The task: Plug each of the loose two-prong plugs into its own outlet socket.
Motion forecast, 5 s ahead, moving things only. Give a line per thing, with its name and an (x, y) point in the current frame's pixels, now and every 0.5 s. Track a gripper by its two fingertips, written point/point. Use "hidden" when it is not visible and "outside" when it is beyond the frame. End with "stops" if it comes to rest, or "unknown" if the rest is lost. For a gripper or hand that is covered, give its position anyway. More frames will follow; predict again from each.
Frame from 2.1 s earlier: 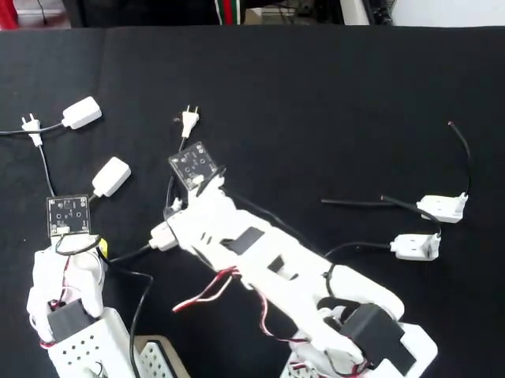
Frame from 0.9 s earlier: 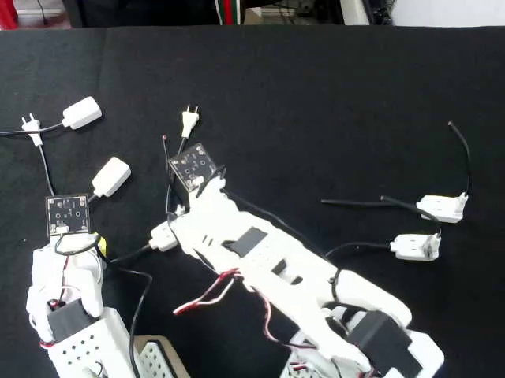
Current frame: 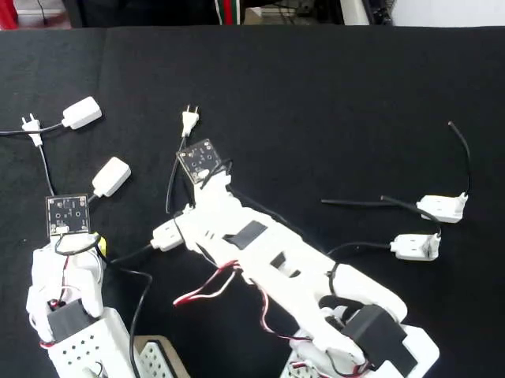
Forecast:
white outlet socket with black cord: (170, 234) (165, 243) (172, 239) (223, 212) (312, 192) hidden hidden hidden (395, 194) stops
white two-prong plug with black cord: (187, 212) (178, 221) (177, 224) hidden hidden hidden hidden hidden (413, 186) stops
left gripper: (103, 239)/(88, 238) (103, 239)/(88, 238) (103, 239)/(89, 238) (104, 238)/(89, 237) (104, 238)/(90, 236) (104, 237)/(90, 236) (104, 237)/(90, 236) (96, 230)/(82, 229) (83, 208)/(57, 209) (97, 193)/(73, 182) (125, 187)/(100, 167)
right gripper: (181, 219)/(193, 212) (174, 228)/(185, 221) (180, 224)/(190, 216) (232, 198)/(243, 191) (327, 180)/(340, 176) (355, 183)/(372, 180) (383, 186)/(405, 185) (353, 159)/(377, 154) (294, 142)/(317, 134) (325, 159)/(347, 154) (328, 166)/(350, 162)

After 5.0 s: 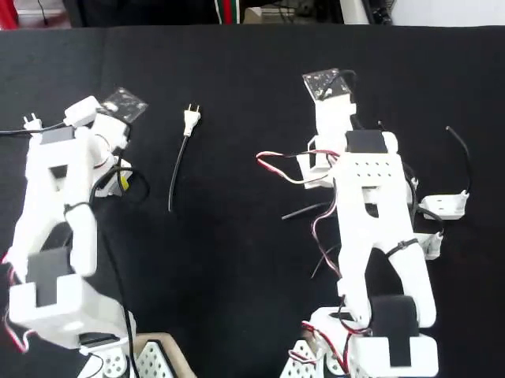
white outlet socket with black cord: (113, 176) (113, 176) (113, 176) (113, 176) (112, 177) (112, 181) (111, 183) (114, 189) (144, 224) (162, 258) (162, 266)
left gripper: (125, 187)/(100, 167) (119, 165)/(98, 151) (122, 167)/(98, 153) (126, 183)/(99, 164) (127, 199)/(98, 174) (122, 215)/(95, 183) (124, 209)/(97, 179) (123, 205)/(104, 179) (145, 239)/(134, 214) (159, 275)/(152, 247) (140, 267)/(126, 242)
right gripper: (328, 166)/(350, 162) (328, 166)/(350, 162) (328, 167)/(350, 163) (328, 167)/(350, 163) (328, 167)/(350, 164) (328, 169)/(350, 165) (327, 169)/(350, 165) (327, 169)/(350, 165) (327, 169)/(350, 165) (322, 171)/(344, 166) (310, 164)/(332, 159)

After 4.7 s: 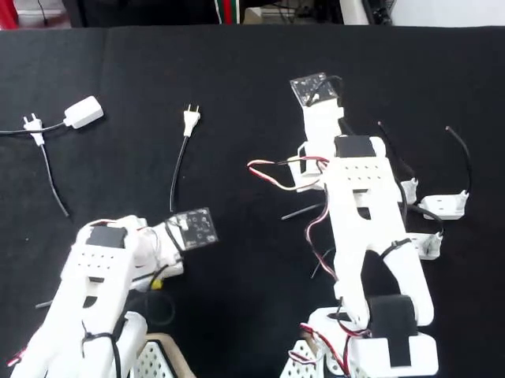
white two-prong plug with black cord: (191, 120) (191, 120) (191, 120) hidden hidden hidden hidden hidden hidden hidden (167, 145)
left gripper: (157, 284)/(151, 255) (129, 255)/(109, 234) (109, 263)/(87, 252) (109, 265)/(89, 256) (110, 267)/(91, 259) stops
right gripper: (318, 172)/(340, 167) (305, 159)/(327, 154) (218, 142)/(239, 135) (200, 139)/(221, 134) (182, 137)/(202, 133) (177, 145)/(197, 140) (176, 154)/(190, 149) (178, 157)/(188, 154) (180, 160)/(187, 156) (178, 169)/(185, 165) (193, 178)/(199, 173)

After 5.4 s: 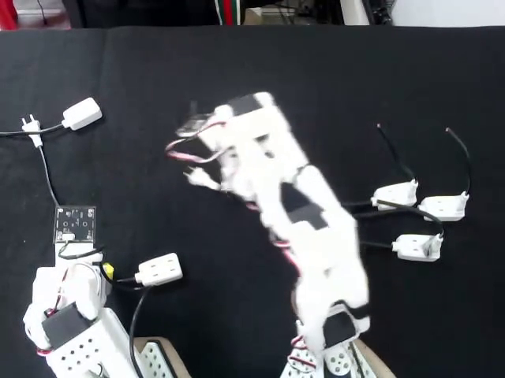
white two-prong plug with black cord: (202, 179) (240, 197) (242, 198) (242, 199) (242, 204) (242, 205) (242, 205) (242, 204) hidden hidden hidden
right gripper: (241, 199)/(245, 193) (293, 201)/(297, 193) (269, 187)/(282, 176) (243, 183)/(264, 190) (244, 187)/(266, 193) (243, 194)/(264, 195) (240, 201)/(260, 196) (237, 209)/(256, 197) (237, 212)/(253, 200) (238, 214)/(251, 203) (238, 217)/(249, 207)

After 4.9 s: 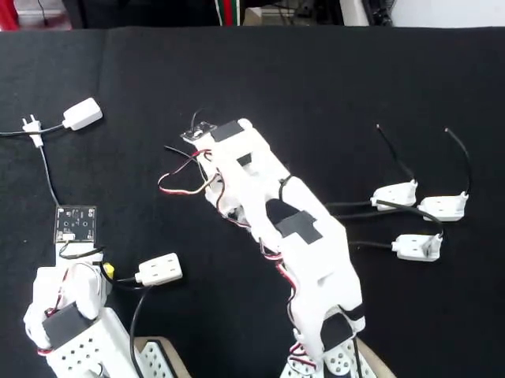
white two-prong plug with black cord: hidden hidden hidden hidden hidden (181, 153) (188, 181) (193, 199) (194, 199) (193, 201) (191, 206)
left gripper: (110, 268)/(92, 260) (110, 268)/(92, 260) (110, 268)/(92, 260) (110, 268)/(92, 260) (110, 268)/(92, 260) (111, 267)/(92, 259) (133, 253)/(112, 245) (158, 240)/(134, 229) (177, 233)/(150, 219) (186, 227)/(157, 212) (182, 225)/(152, 211)
right gripper: (239, 216)/(249, 206) (235, 224)/(245, 214) (226, 225)/(237, 216) (226, 226)/(237, 216) (226, 226)/(237, 217) (198, 184)/(208, 175) (186, 188)/(197, 179) (187, 202)/(198, 194) (185, 198)/(196, 190) (182, 198)/(193, 190) (180, 204)/(191, 196)

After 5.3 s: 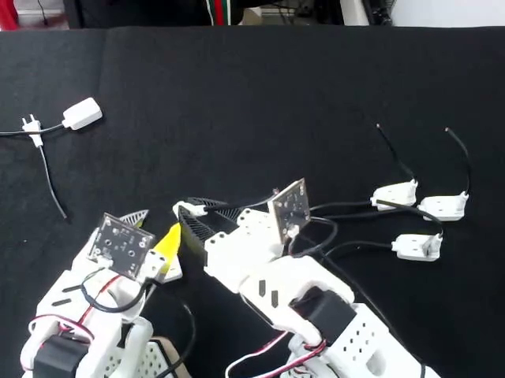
white two-prong plug with black cord: (189, 209) (184, 230) (179, 251) (173, 242) (175, 238) (177, 238) (234, 201) (291, 167) (317, 157) stops
left gripper: (179, 223)/(148, 210) (144, 224)/(111, 214) (110, 225)/(74, 218) (110, 228)/(76, 223) (110, 228)/(76, 223) (110, 228)/(76, 223) (130, 244)/(103, 228) (155, 264)/(140, 236) (174, 284)/(177, 248) (170, 298)/(164, 254) (170, 277)/(163, 249)
right gripper: (179, 207)/(189, 199) (177, 232)/(187, 224) (174, 256)/(185, 249) (168, 249)/(180, 243) (170, 245)/(181, 239) (171, 245)/(183, 239) (227, 208)/(240, 204) (284, 173)/(297, 171) (310, 163)/(324, 163) stops

